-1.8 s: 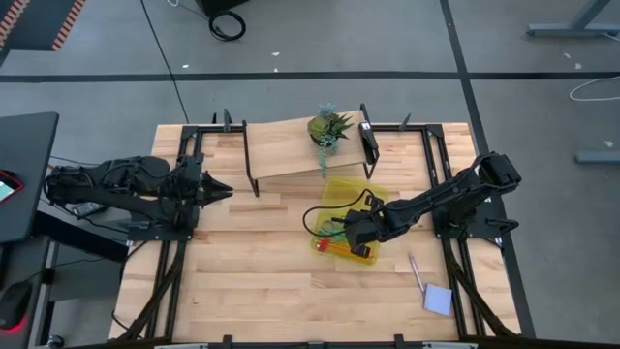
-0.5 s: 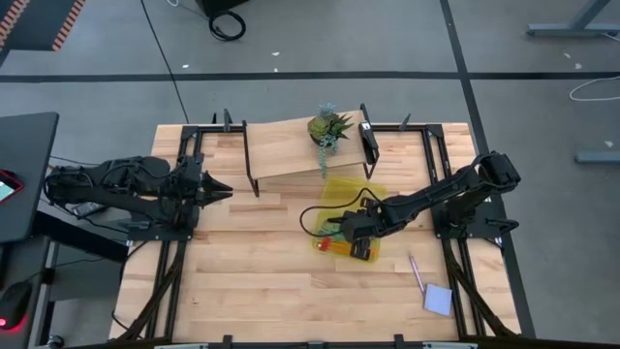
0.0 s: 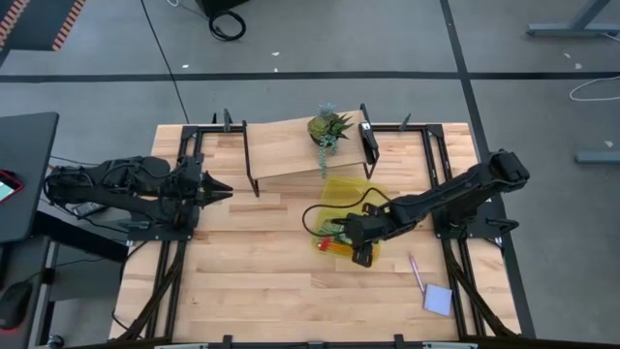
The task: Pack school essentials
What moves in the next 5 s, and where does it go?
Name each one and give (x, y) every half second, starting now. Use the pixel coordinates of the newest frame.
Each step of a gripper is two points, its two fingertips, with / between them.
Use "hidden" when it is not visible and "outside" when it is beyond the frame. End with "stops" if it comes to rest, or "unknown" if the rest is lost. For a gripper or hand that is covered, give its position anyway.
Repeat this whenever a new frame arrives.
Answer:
light purple pen: (417, 274) (417, 274) (417, 274) (417, 274) (417, 274) (417, 274) (418, 271) (416, 270) (413, 267) (404, 254) (381, 243)
robot's right gripper: (351, 247)/(354, 236) (378, 249)/(384, 239) (401, 260)/(410, 252) (408, 262)/(417, 256) (410, 262)/(417, 256) (409, 262)/(416, 257) (409, 260)/(412, 258) (404, 259)/(407, 257) (402, 253)/(405, 251) (394, 241)/(397, 238) (364, 232)/(367, 229)

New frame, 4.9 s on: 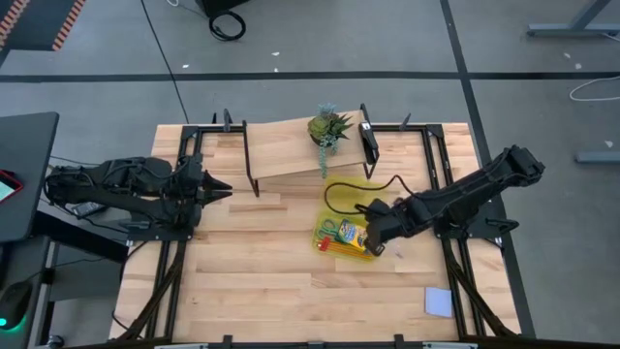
light purple pen: (385, 244) (365, 239) (354, 242) (350, 244) (349, 246) (348, 250) stops
robot's right gripper: (375, 232)/(378, 229) (348, 230)/(350, 226) (347, 236)/(348, 232) (348, 240)/(348, 236) (348, 244)/(349, 237) (354, 250)/(354, 242) (371, 262)/(371, 254) (402, 294)/(400, 285) (433, 313)/(433, 304) (431, 304)/(434, 297) (403, 286)/(405, 279)

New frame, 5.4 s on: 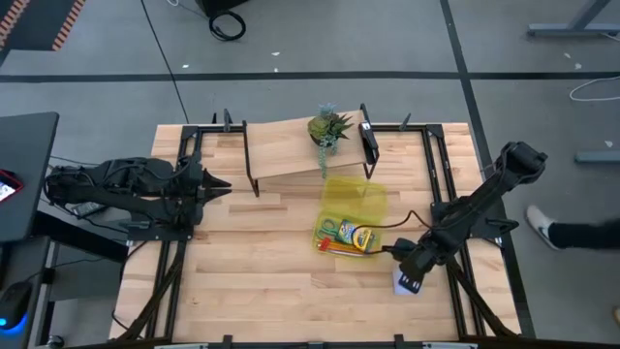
lavender sticky note pad: (406, 281) (406, 281) (406, 281) (405, 282) (400, 281) (394, 279) (380, 261) (365, 242) (358, 236) stops
robot's left gripper: (231, 185)/(232, 190) (231, 185)/(232, 190) (231, 185)/(232, 190) (231, 185)/(232, 190) (231, 186)/(231, 191) (231, 186)/(231, 191) (231, 186)/(231, 191) (231, 186)/(231, 191) (231, 185)/(231, 191) (231, 186)/(231, 191) (219, 180)/(219, 184)
robot's right gripper: (409, 279)/(412, 272) (414, 273)/(420, 270) (413, 277)/(418, 275) (411, 275)/(413, 274) (411, 274)/(411, 274) (403, 270)/(403, 270) (391, 257)/(391, 257) (376, 232)/(376, 232) (370, 232)/(370, 232) (370, 230)/(375, 231) (371, 210)/(375, 211)

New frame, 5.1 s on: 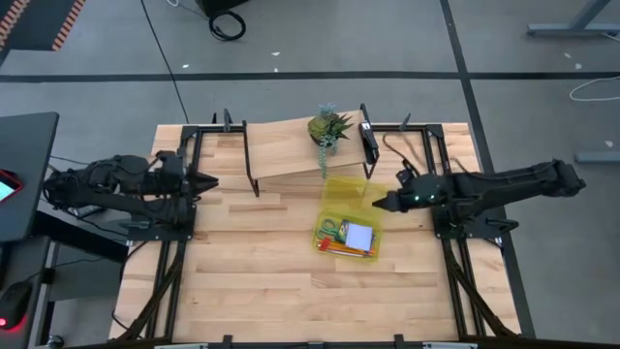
robot's left gripper: (218, 180)/(219, 184) (218, 171)/(218, 172) (221, 174)/(221, 174) (226, 178)/(226, 178) (234, 182)/(234, 183) (234, 179)/(234, 180) (240, 187)/(240, 187) (242, 189)/(242, 189) (244, 192)/(244, 192) stops
robot's right gripper: (372, 204)/(375, 204) (376, 179)/(377, 178) (390, 160)/(390, 160) (399, 163)/(399, 163) (389, 171)/(389, 171) (385, 178)/(385, 178) (386, 181)/(386, 181) (384, 184)/(384, 184) (381, 190)/(381, 190) stops

